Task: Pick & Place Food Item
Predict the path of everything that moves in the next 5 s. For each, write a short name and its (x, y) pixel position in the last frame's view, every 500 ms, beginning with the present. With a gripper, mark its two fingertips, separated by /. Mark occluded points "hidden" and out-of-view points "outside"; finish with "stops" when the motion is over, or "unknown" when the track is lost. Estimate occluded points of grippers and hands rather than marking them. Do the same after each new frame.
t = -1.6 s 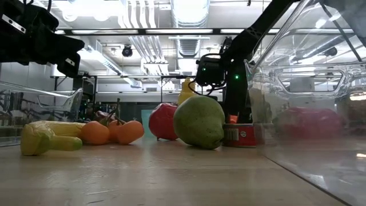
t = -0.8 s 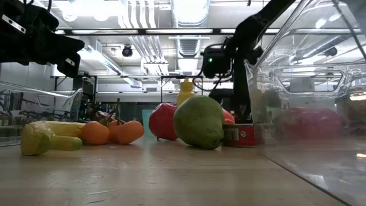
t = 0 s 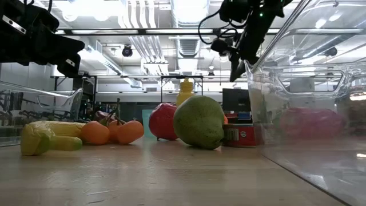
clear plastic bin: (317, 104) (317, 104) (317, 104) (315, 104) (313, 105) (311, 105) stops
robot's right gripper: (230, 81)/(230, 81) (218, 85)/(218, 85) (216, 100)/(216, 100) (215, 97)/(219, 101) (214, 101)/(223, 111) (215, 102)/(226, 108) (213, 95)/(224, 101) (215, 97)/(226, 103) (211, 110)/(223, 117) (212, 114)/(224, 121) (208, 120)/(220, 126)

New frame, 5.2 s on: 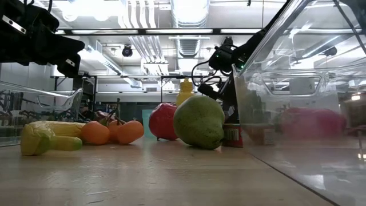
orange plastic bottle: hidden hidden hidden hidden hidden (216, 126) (224, 124) (228, 121) (230, 119) (233, 119) (234, 122)
robot's right gripper: (207, 120)/(218, 126) (211, 122)/(223, 128) (211, 117)/(223, 122) (211, 119)/(222, 124) (208, 123)/(220, 128) (211, 126)/(223, 131) (223, 128)/(237, 132) (233, 130)/(247, 133) (233, 130)/(247, 133) (232, 131)/(250, 135) (232, 132)/(252, 136)

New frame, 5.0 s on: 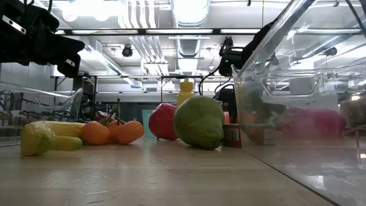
orange plastic bottle: (234, 122) (234, 122) (234, 122) (234, 122) (234, 122) (234, 115) (235, 92) (234, 84) (231, 90) (236, 98) (250, 76)
robot's right gripper: (232, 132)/(252, 136) (233, 132)/(250, 135) (232, 131)/(247, 135) (232, 131)/(246, 134) (232, 131)/(245, 134) (231, 127)/(244, 131) (230, 97)/(243, 102) (234, 64)/(245, 74) (239, 74)/(249, 83) (246, 76)/(258, 86) (261, 50)/(274, 56)

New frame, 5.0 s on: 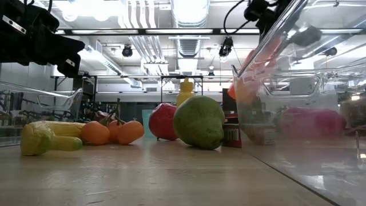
orange plastic bottle: (250, 76) (242, 66) (233, 68) (240, 75) (256, 87) (272, 98) (276, 103) stops
robot's right gripper: (261, 50)/(274, 56) (248, 43)/(260, 49) (238, 46)/(249, 51) (241, 52)/(252, 57) (270, 69)/(283, 71) (274, 72)/(288, 74) (273, 74)/(291, 77) (265, 65)/(281, 69) (261, 54)/(278, 57) (263, 58)/(284, 60) (263, 68)/(284, 70)

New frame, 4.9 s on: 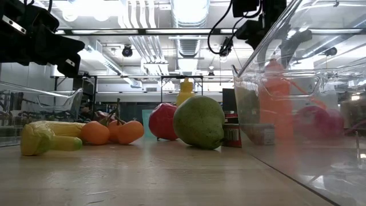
orange plastic bottle: (276, 104) (276, 104) (276, 104) (276, 104) (276, 104) (276, 104) (275, 103) (271, 98) (251, 82) (223, 72) (198, 71)
robot's right gripper: (263, 67)/(284, 69) (261, 72)/(282, 72) (261, 69)/(283, 69) (263, 72)/(278, 72) (264, 74)/(283, 74) (264, 75)/(284, 75) (266, 75)/(280, 75) (264, 74)/(278, 75) (250, 54)/(263, 57) (221, 43)/(232, 46) (196, 46)/(206, 49)

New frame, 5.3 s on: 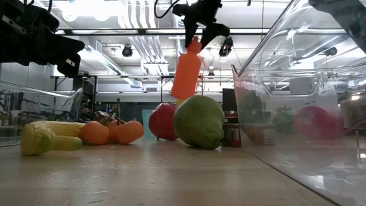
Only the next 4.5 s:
orange plastic bottle: (187, 71) (196, 79) (195, 86) (195, 93) (203, 98) (212, 98) (189, 86) (181, 90) (180, 97) (181, 103)
teal container: (181, 124) (181, 124) (181, 124) (182, 124) (190, 124) (204, 124) stops
robot's right gripper: (187, 47)/(198, 51) (194, 54)/(204, 58) (190, 65)/(200, 67) (191, 67)/(201, 69) (198, 72)/(208, 73) (205, 73)/(215, 72) (187, 59)/(197, 62) (180, 63)/(191, 66) (180, 74)/(191, 77) (179, 78)/(190, 80)

